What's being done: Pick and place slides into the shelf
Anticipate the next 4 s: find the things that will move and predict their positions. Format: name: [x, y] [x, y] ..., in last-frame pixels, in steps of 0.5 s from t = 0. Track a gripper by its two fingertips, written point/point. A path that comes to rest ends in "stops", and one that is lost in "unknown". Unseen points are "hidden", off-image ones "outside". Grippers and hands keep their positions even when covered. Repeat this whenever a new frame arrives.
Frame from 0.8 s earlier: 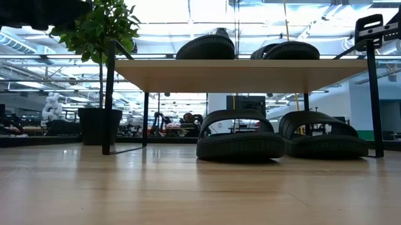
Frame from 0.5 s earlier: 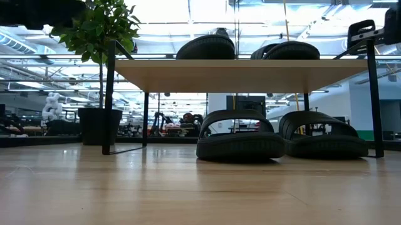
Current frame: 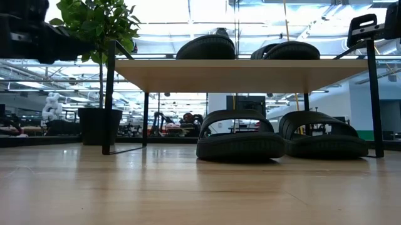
robot's left gripper: [102, 31]/[102, 31] [95, 40]/[95, 40] stops

